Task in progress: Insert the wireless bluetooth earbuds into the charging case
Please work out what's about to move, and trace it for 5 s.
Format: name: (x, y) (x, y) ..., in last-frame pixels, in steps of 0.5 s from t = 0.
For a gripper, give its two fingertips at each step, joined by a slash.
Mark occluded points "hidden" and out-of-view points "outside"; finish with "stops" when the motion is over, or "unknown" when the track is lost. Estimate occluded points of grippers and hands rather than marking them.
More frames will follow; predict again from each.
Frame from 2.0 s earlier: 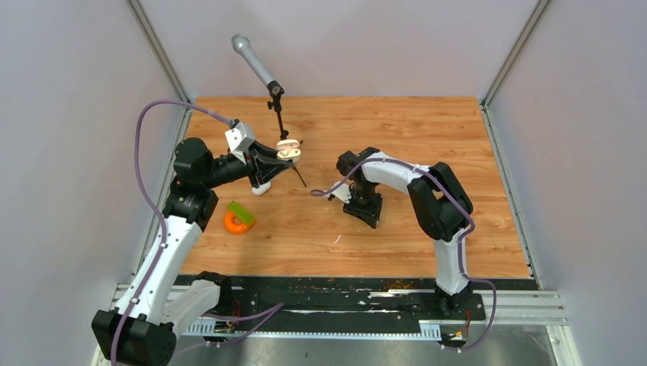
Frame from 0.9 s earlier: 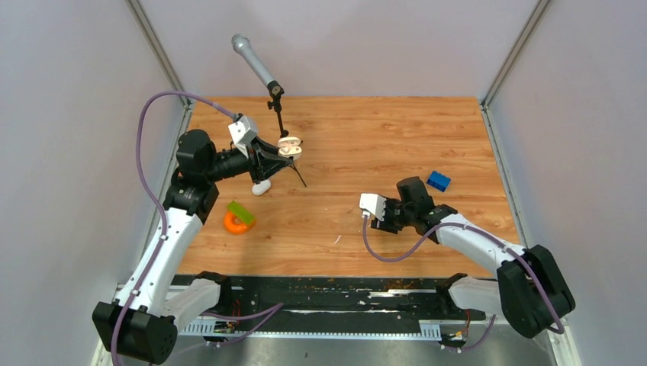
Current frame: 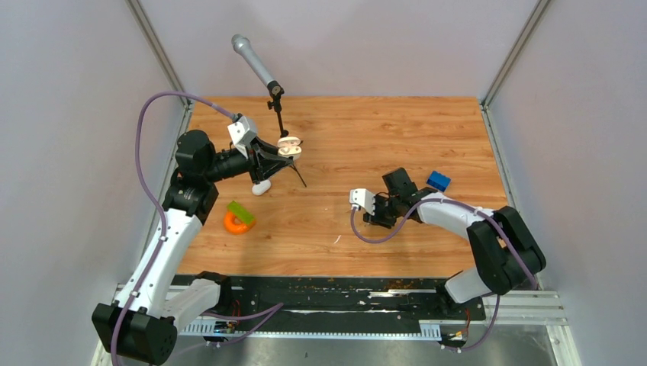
white earbud charging case: (289, 147) (290, 150) (290, 156) (307, 171) (305, 173) (301, 171) stops
white earbud: hidden hidden hidden hidden hidden hidden (401, 158) hidden (399, 179) stops
robot's left gripper: (290, 154)/(293, 160) (290, 154)/(293, 160) (291, 162)/(294, 167) (305, 178)/(307, 184) (305, 179)/(307, 185) (300, 178)/(302, 183) stops
robot's right gripper: (372, 224)/(372, 215) (371, 221)/(371, 217) (376, 209)/(375, 205) (360, 186)/(360, 184) (385, 158)/(387, 153) (398, 163)/(402, 159) (397, 157)/(401, 152) (399, 161)/(401, 158) (377, 194)/(378, 194) (383, 175)/(384, 175) (392, 176)/(403, 176)

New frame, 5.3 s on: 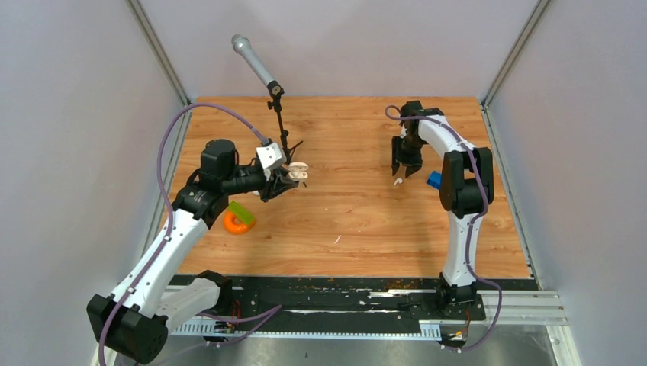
white earbud charging case: (298, 171) (298, 170) (298, 169) (303, 167) (311, 164) stops
white earbud: (398, 182) (398, 182) (398, 183) (389, 173) (368, 159) (333, 159) (322, 167) stops
robot's left gripper: (296, 178)/(298, 183) (296, 176)/(299, 181) (296, 176)/(299, 181) (298, 177)/(300, 183) (312, 170)/(313, 175) (316, 168)/(317, 174) stops
robot's right gripper: (395, 174)/(406, 176) (397, 180)/(406, 182) (398, 181)/(403, 182) (391, 176)/(396, 176) (366, 151)/(369, 148) (331, 163)/(331, 156) (323, 171)/(321, 163) stops

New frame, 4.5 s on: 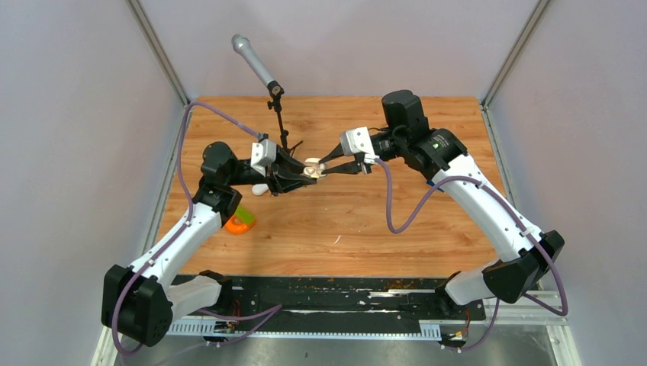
white earbud charging case: (313, 168) (314, 166) (315, 165) (315, 164) (315, 164) (316, 163) (316, 162) (316, 160) (314, 156) stops
robot's left gripper: (317, 173)/(317, 180) (317, 172)/(318, 179) (318, 171)/(318, 177) (318, 171)/(318, 178) (318, 171)/(318, 177) (318, 170)/(318, 176) (318, 170)/(319, 176) (318, 164)/(319, 170) stops
robot's right gripper: (321, 172)/(318, 164) (321, 171)/(319, 163) (322, 171)/(319, 163) (321, 170)/(319, 163) (323, 173)/(319, 160) (322, 173)/(318, 158) (323, 170)/(319, 154) (314, 163)/(319, 139) (310, 152)/(322, 135) (316, 147)/(329, 133) (317, 148)/(330, 133)

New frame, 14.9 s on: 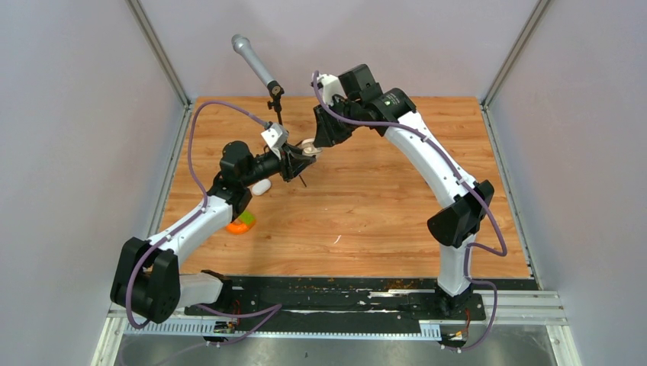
robot's left gripper: (312, 154)/(315, 158) (314, 157)/(316, 161) (318, 163)/(320, 168) (317, 167)/(319, 173) (320, 164)/(322, 169) (320, 160)/(323, 165) stops
robot's right gripper: (316, 145)/(320, 142) (320, 146)/(320, 146) (326, 141)/(327, 139) (334, 155)/(338, 150) (324, 152)/(331, 148) stops

